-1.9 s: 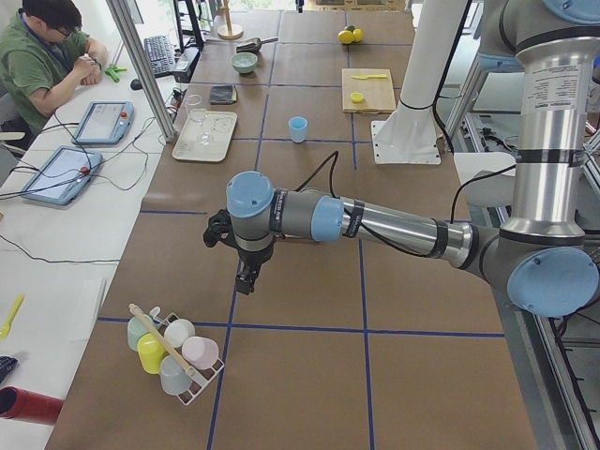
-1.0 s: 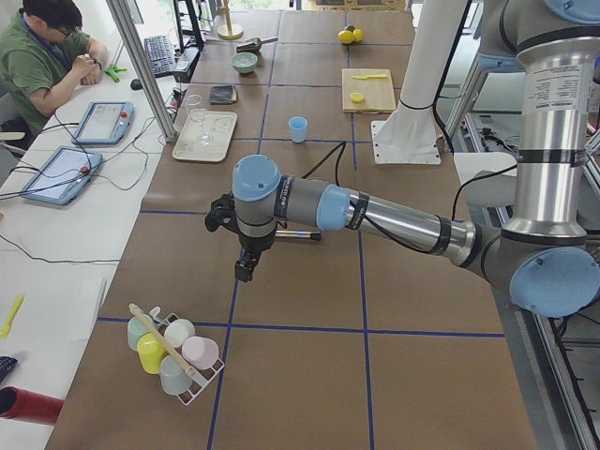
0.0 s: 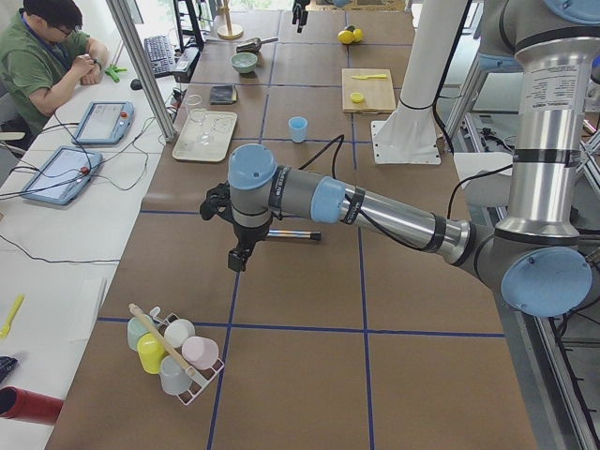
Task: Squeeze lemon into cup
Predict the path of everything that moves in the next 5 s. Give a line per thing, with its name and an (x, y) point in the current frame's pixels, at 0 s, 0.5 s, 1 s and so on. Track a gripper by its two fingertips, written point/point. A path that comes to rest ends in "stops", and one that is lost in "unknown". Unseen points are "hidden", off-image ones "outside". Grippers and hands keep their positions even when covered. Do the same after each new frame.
robot's right gripper: (302, 39)/(297, 31) (319, 60)/(318, 52) (338, 82)/(337, 73) (350, 93)/(348, 83) (355, 99)/(352, 88) (357, 104)/(354, 93) (357, 105)/(354, 93) (358, 106)/(355, 94) stops

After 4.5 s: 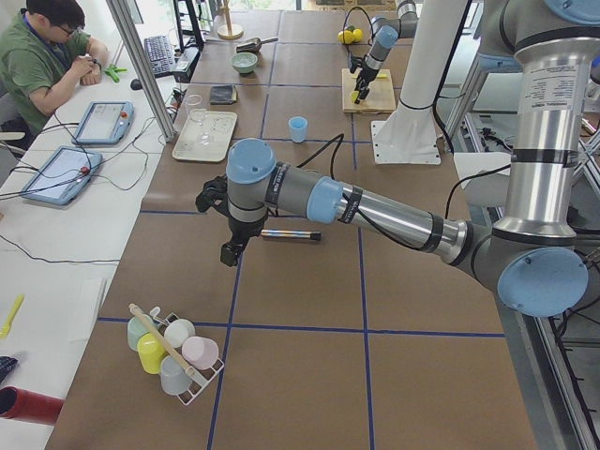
yellow lemon slice: (356, 97) (355, 95) (353, 93) (352, 92) (351, 91) (351, 90) (351, 91) (341, 92) (324, 94) (302, 99) (292, 103)
robot's right gripper: (358, 107)/(356, 98) (358, 107)/(356, 98) (357, 106)/(356, 98) (356, 104)/(355, 99) (356, 103)/(355, 99) (357, 101)/(356, 97) (357, 103)/(356, 98) (352, 105)/(352, 100) (332, 109)/(332, 104) (308, 114)/(309, 109) (299, 118)/(300, 113)

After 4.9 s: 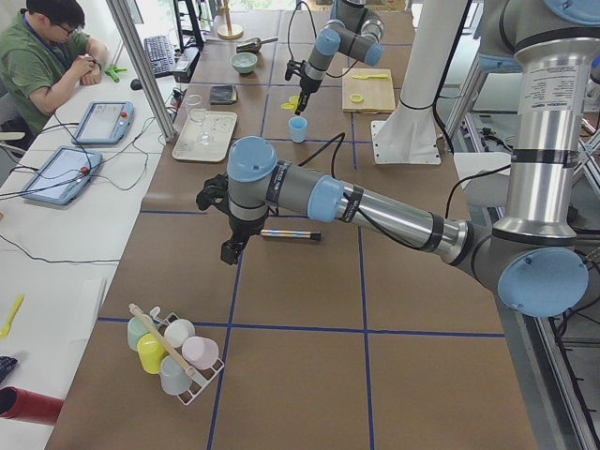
yellow lemon slice: (292, 102) (292, 108) (292, 113) (292, 116) (283, 124) (273, 133) hidden hidden hidden hidden (271, 135)
robot's left gripper: (234, 260)/(255, 234) (234, 260)/(255, 234) (234, 261)/(255, 235) (234, 261)/(255, 235) (234, 261)/(255, 235) (234, 261)/(255, 235) (227, 251)/(250, 226) (210, 228)/(238, 209) (225, 222)/(246, 199) (238, 223)/(251, 200) (255, 229)/(262, 210)
robot's right gripper: (299, 117)/(300, 112) (297, 125)/(298, 120) (299, 127)/(300, 122) (302, 128)/(303, 122) (302, 130)/(304, 118) (300, 127)/(303, 113) (285, 103)/(285, 91) (270, 65)/(267, 55) (273, 32)/(269, 23) (291, 15)/(288, 6) (295, 12)/(293, 4)

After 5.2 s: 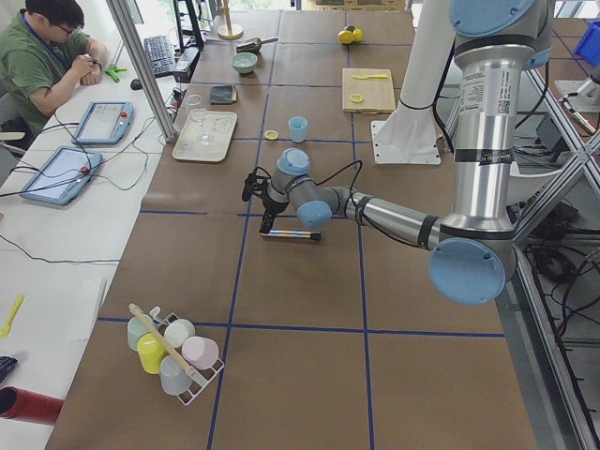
steel muddler with black tip: (291, 234) (291, 234) (291, 234) (291, 234) (291, 234) (285, 202) (279, 166) (280, 124) (281, 95) (285, 98) (288, 100)
robot's left gripper: (262, 232)/(267, 215) (271, 239)/(275, 222) (275, 240)/(280, 226) (274, 239)/(278, 226) (274, 240)/(277, 231) (275, 235)/(277, 229) (264, 174)/(268, 169) (263, 111)/(268, 107) (278, 78)/(284, 73) (279, 76)/(285, 73) (281, 86)/(287, 83)

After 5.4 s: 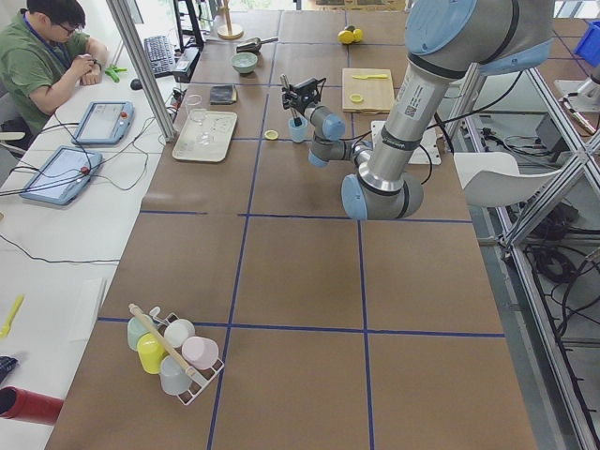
steel muddler with black tip: (291, 102) (294, 111) (289, 102) (283, 91) (276, 87) (266, 117) (262, 159) (261, 188) (262, 212) (268, 220) (274, 224)
robot's left gripper: (284, 89)/(290, 87) (288, 99)/(293, 97) (290, 94)/(295, 91) (281, 76)/(287, 73) (267, 74)/(273, 72) (256, 104)/(262, 101) (245, 154)/(250, 150) (248, 197)/(251, 192) (246, 219)/(248, 213) (255, 227)/(256, 221) (265, 228)/(266, 223)

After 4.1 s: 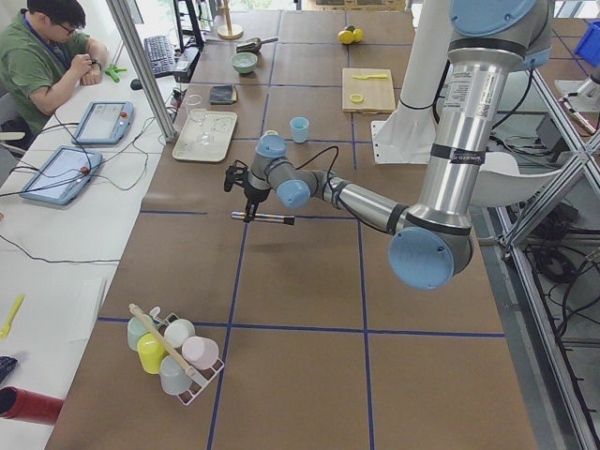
steel muddler with black tip: (262, 217) (269, 221) (276, 225) (280, 228) (281, 230) (281, 232) hidden hidden (281, 232) stops
robot's left gripper: (247, 222)/(248, 216) (259, 227)/(260, 221) (264, 229)/(266, 224) (265, 233)/(266, 228) (265, 237)/(267, 228) (262, 232)/(269, 214) (223, 242)/(240, 226) (219, 295)/(237, 270) (262, 322)/(276, 290) (267, 321)/(279, 289) (267, 328)/(279, 296)

